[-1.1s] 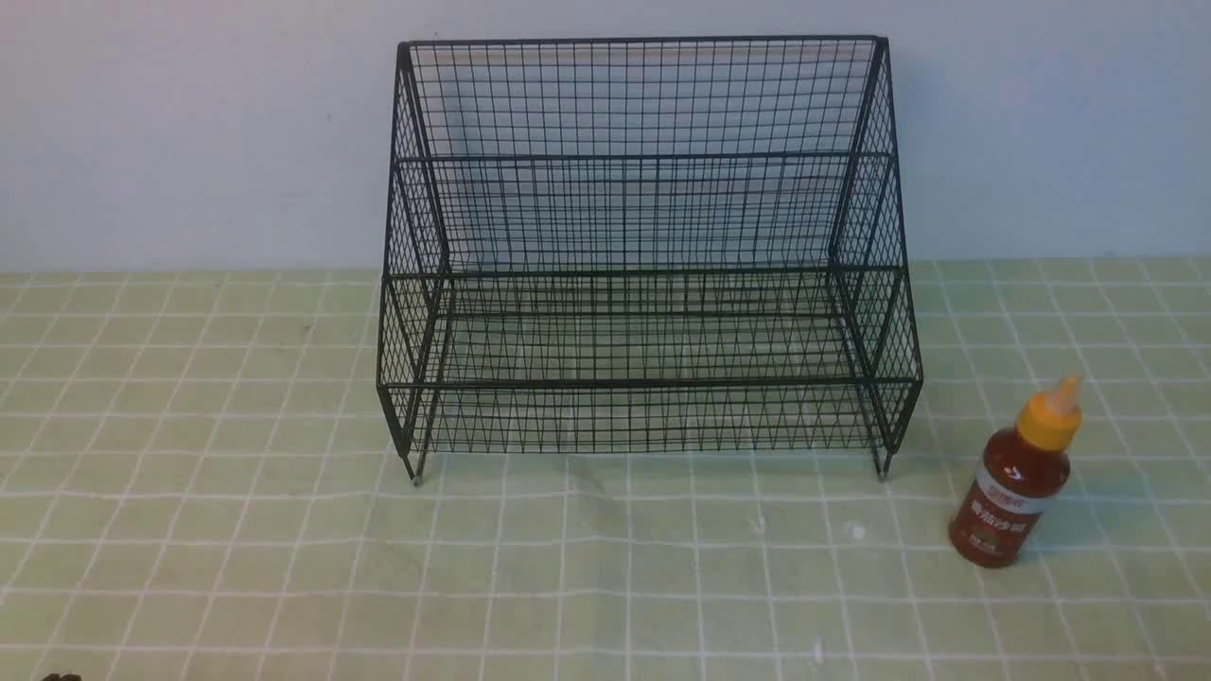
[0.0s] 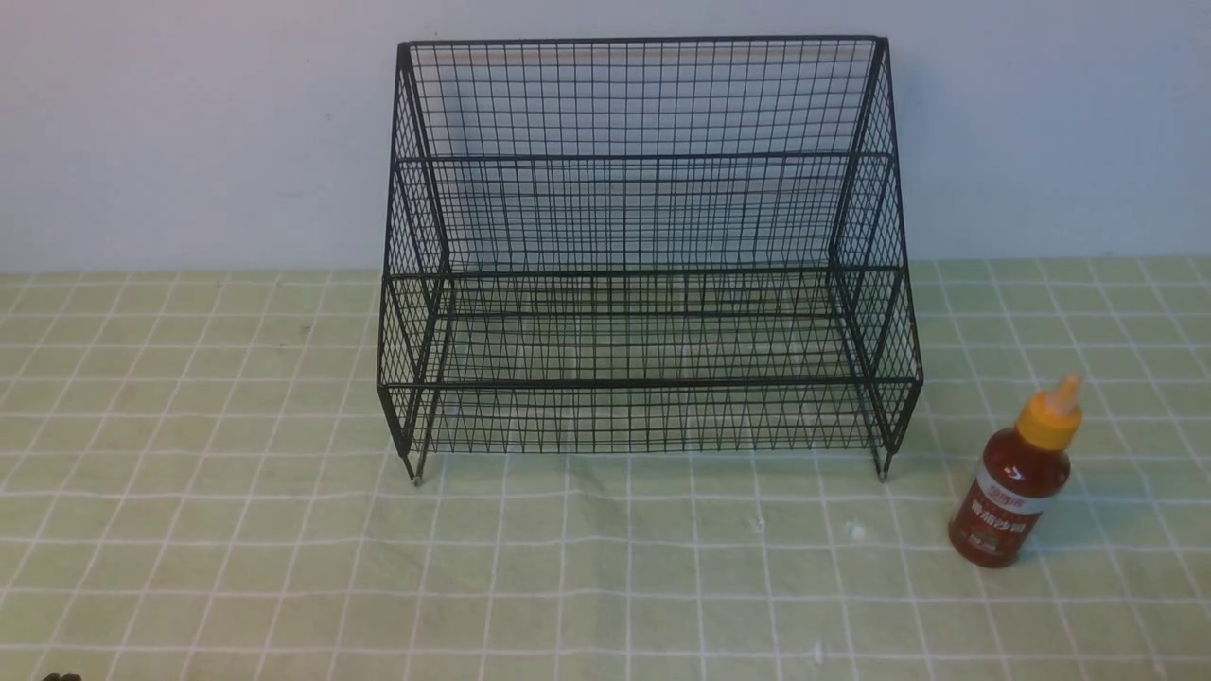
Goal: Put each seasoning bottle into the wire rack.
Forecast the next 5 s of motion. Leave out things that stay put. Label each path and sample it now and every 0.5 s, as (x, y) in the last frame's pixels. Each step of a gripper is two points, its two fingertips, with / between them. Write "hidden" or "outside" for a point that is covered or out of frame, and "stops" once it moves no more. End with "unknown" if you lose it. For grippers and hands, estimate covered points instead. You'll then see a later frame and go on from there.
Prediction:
red sauce bottle with yellow cap: (1014, 481) (1014, 481) (1014, 481) (1014, 481) (1014, 481) (1025, 444) (1058, 335) (1063, 242) (893, 251) (832, 292) (809, 341)
robot's right gripper: outside outside outside outside (1059, 376)/(1103, 373) (1024, 420)/(1119, 401) (1045, 425)/(1094, 414) (1102, 138)/(1161, 125) (904, 172)/(950, 158) (836, 234)/(876, 217) (805, 298)/(842, 277)

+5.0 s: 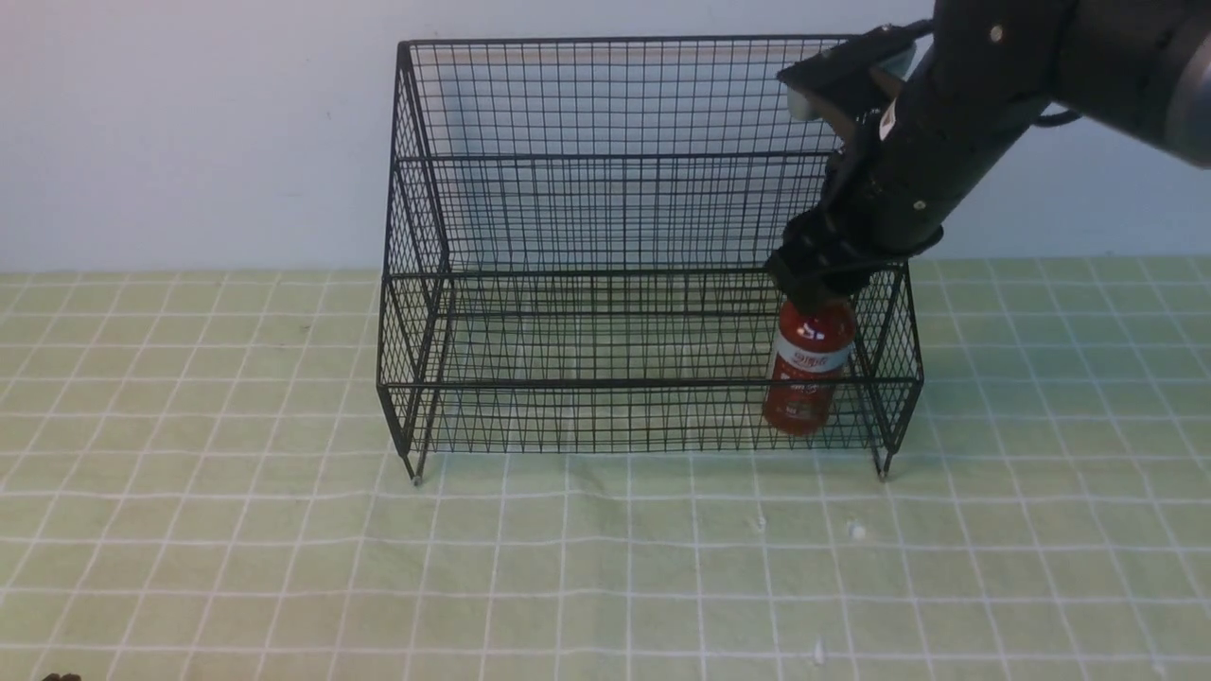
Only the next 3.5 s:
robot's right gripper: (802, 300)/(841, 277) (858, 236)/(901, 213) outside outside outside outside outside outside

